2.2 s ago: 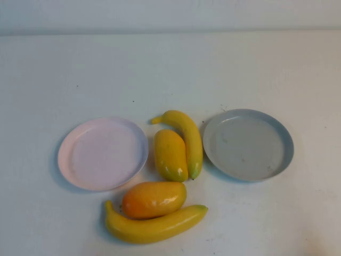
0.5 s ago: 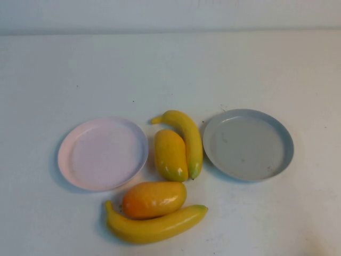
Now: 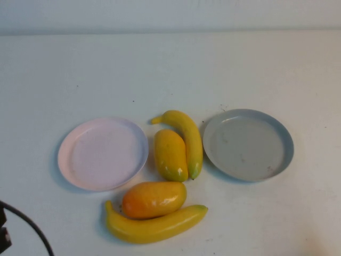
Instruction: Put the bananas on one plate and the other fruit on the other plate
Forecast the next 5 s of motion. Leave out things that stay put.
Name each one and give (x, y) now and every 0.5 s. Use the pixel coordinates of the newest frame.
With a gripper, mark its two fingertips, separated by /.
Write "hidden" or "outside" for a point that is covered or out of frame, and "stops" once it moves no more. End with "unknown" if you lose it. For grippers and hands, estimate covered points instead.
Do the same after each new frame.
orange mango: (154, 200) (154, 200) (154, 200) (154, 200) (154, 199) (154, 193) (150, 184) (126, 150) (85, 157) stops
robot's left gripper: outside (73, 194)/(73, 194) (141, 197)/(141, 197) (154, 168)/(160, 199) (151, 176)/(155, 206) (152, 176)/(155, 206) (151, 177)/(154, 204) (109, 139)/(131, 155) (72, 148)/(95, 159) (71, 120)/(105, 125) (151, 137)/(183, 148)

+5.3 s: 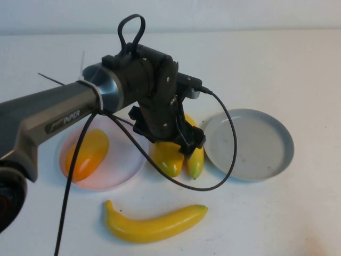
yellow-green mango: (169, 151) (166, 153) (163, 148) (148, 132) (123, 139) (122, 144) (127, 149) stops
robot's left gripper: (158, 140)/(188, 153) (154, 144)/(183, 158) (156, 144)/(179, 156) (136, 125)/(162, 137) (108, 133)/(134, 142) (105, 132)/(136, 143) (101, 103)/(102, 103) (56, 148)/(56, 149) (43, 152)/(44, 152) (0, 154)/(1, 154) outside

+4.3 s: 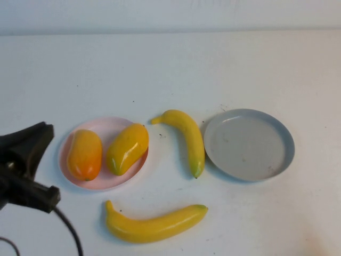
robot's left gripper: (46, 129)/(46, 129) outside outside outside stops
robot's right gripper: outside outside outside outside outside outside outside outside (282, 164)/(282, 164) (204, 179)/(205, 176) (177, 218)/(175, 195)

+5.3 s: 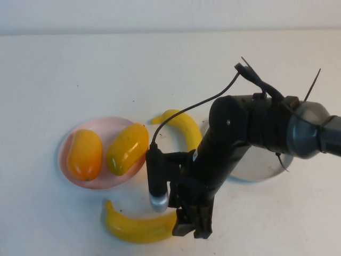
orange mango: (85, 155) (85, 155) (91, 149) (86, 151) stops
yellow banana: (153, 227) (152, 225) (159, 223) (202, 149) (263, 126) (258, 140) (257, 140) (257, 140) (260, 140) (264, 141) (264, 141)
yellow banana: (189, 137) (189, 137) (189, 137) (189, 137) (189, 137) (189, 137) (189, 137) (189, 137) (190, 136) (202, 118) (227, 76)
gray plate: (249, 145) (249, 145) (249, 145) (249, 145) (249, 145) (249, 145) (249, 145) (249, 145) (253, 144) (258, 143) (258, 143)
robot's right gripper: (178, 232)/(174, 209) (182, 235)/(178, 213) (187, 242)/(184, 224) (218, 163)/(226, 148) (258, 152)/(273, 147) (252, 158)/(274, 152) (214, 120)/(239, 114) (173, 130)/(192, 118) (181, 138)/(197, 126) (178, 112)/(191, 105) (211, 52)/(229, 47)

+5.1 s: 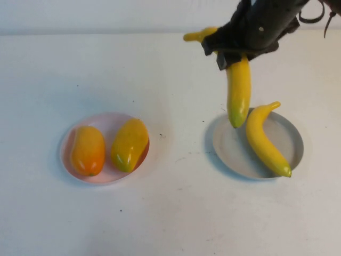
yellow banana: (232, 68) (236, 105) (240, 141) (240, 149) stops
robot's right gripper: (223, 65)/(241, 60) (231, 135)/(247, 131) (234, 141)/(256, 134) (234, 127)/(238, 126) (307, 161)/(307, 160) (337, 203)/(337, 203) outside outside outside stops

